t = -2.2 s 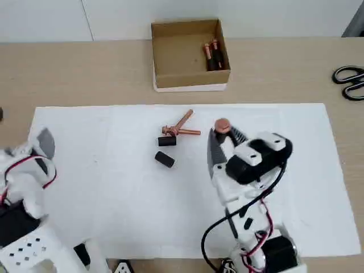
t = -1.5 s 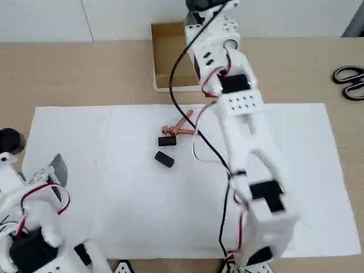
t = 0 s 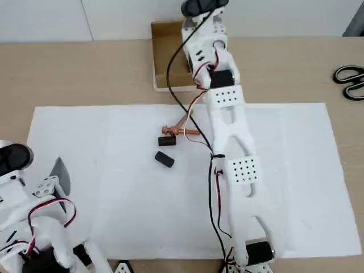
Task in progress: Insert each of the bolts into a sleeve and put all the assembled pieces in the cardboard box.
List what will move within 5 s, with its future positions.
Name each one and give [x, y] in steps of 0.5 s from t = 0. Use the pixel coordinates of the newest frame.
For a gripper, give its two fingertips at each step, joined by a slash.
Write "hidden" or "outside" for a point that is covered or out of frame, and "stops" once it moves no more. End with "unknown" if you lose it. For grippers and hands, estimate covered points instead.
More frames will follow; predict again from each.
right gripper: [186, 50]/[200, 48] [196, 16]/[223, 17] [185, 54]/[213, 54] [182, 89]/[207, 85] [173, 140]/[195, 129] [158, 162]/[179, 148] [158, 172]/[178, 155] [158, 172]/[178, 155] [156, 171]/[176, 155] [155, 168]/[173, 153] [156, 171]/[170, 156]

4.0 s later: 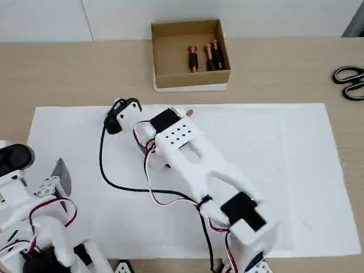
black sleeve: [164, 159] [164, 159] [164, 161] [163, 162] hidden hidden hidden [257, 141] [263, 141] [269, 142] [270, 143]
left gripper: [24, 177]/[60, 158] [24, 177]/[60, 158] [24, 177]/[60, 158] [24, 177]/[60, 158] [30, 173]/[67, 157] [41, 165]/[79, 156] [94, 143]/[127, 141] [158, 116]/[184, 122] [164, 118]/[184, 125] [170, 120]/[185, 128] [173, 115]/[182, 121]
right gripper: [156, 171]/[176, 155] [155, 168]/[173, 153] [156, 171]/[170, 156] [158, 171]/[168, 159] [170, 155]/[180, 147] [189, 130]/[201, 124] [218, 133]/[231, 130] [250, 143]/[264, 142] [256, 142]/[270, 142] [262, 142]/[276, 143] [263, 144]/[277, 144]

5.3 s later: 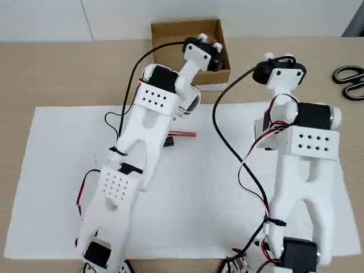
copper bolt: hidden hidden hidden [148, 160] [143, 162] [142, 165] [143, 163] [142, 166] stops
black sleeve: [270, 145] [270, 145] [270, 145] [270, 145] [262, 145] [259, 145] stops
left gripper: [173, 108]/[182, 114] [158, 93]/[164, 101] [151, 121]/[153, 129] [144, 149]/[143, 158] [141, 158]/[139, 166] [141, 161]/[140, 169] [143, 138]/[142, 157] [135, 122]/[151, 132] [130, 147]/[158, 146] [130, 168]/[149, 165] [121, 177]/[139, 171]
right gripper: [262, 146]/[276, 146] [262, 146]/[276, 146] [262, 146]/[276, 146] [262, 146]/[276, 146] [254, 146]/[269, 146] [251, 147]/[265, 146] stops

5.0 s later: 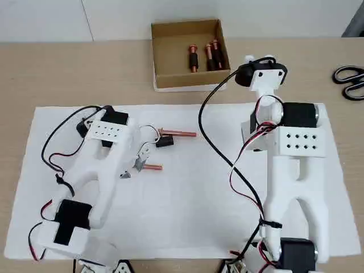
copper bolt: [142, 167] [142, 167] [142, 168] [142, 168] [138, 167] [150, 173] [134, 172] [119, 170] [127, 171] [131, 172] [131, 172]
left gripper: [121, 177]/[139, 171] [122, 178]/[144, 168] [123, 179]/[149, 164] [129, 177]/[150, 163] [129, 174]/[142, 165] [143, 178]/[154, 174] [129, 176]/[139, 175] [115, 175]/[124, 176] [122, 174]/[131, 176] [124, 163]/[138, 169] [126, 162]/[140, 168]

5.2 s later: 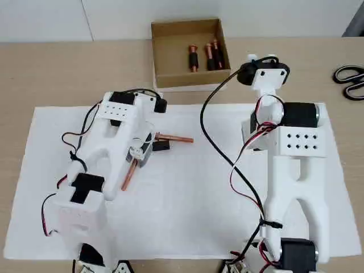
copper bolt: [131, 172] [131, 171] [130, 168] [124, 156] [116, 154] [116, 154] [118, 155] [120, 156] [149, 97] [118, 125] [134, 138]
black sleeve: [258, 146] [258, 145] [258, 145] hidden [267, 121] hidden hidden [245, 127] [214, 137] stops
left gripper: [127, 162]/[140, 167] [129, 163]/[139, 167] [128, 160]/[138, 164] [123, 146]/[133, 149] [114, 144]/[123, 147] [114, 144]/[124, 146] [115, 145]/[125, 148] [117, 146]/[126, 149] [143, 90]/[156, 92] [106, 115]/[123, 117] [121, 129]/[136, 131]
right gripper: [251, 147]/[265, 147] [250, 146]/[265, 146] [250, 145]/[265, 145] [253, 138]/[268, 137] [256, 123]/[272, 121] [242, 122]/[258, 119] [239, 122]/[255, 119] [237, 122]/[253, 119] [205, 134]/[221, 129] stops

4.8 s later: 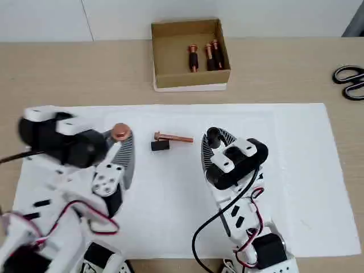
copper bolt: [127, 139] [143, 136] [148, 138] [149, 137] [151, 137] [154, 137] [161, 142] [165, 146] [164, 147] stops
black sleeve: [213, 138] [213, 142] [204, 145] [195, 153] [187, 160] [180, 167] [178, 168] stops
left gripper: [115, 131]/[130, 133] [130, 127]/[145, 130] [133, 129]/[148, 130] [135, 127]/[150, 129] [138, 126]/[152, 128] [141, 126]/[156, 128] [148, 130]/[163, 133] [152, 133]/[167, 136] [152, 135]/[167, 137] stops
right gripper: [205, 134]/[220, 129] [204, 139]/[220, 134] [195, 144]/[209, 136] [187, 152]/[201, 145] [179, 160]/[193, 153] [172, 167]/[186, 159] [170, 170]/[183, 161] stops

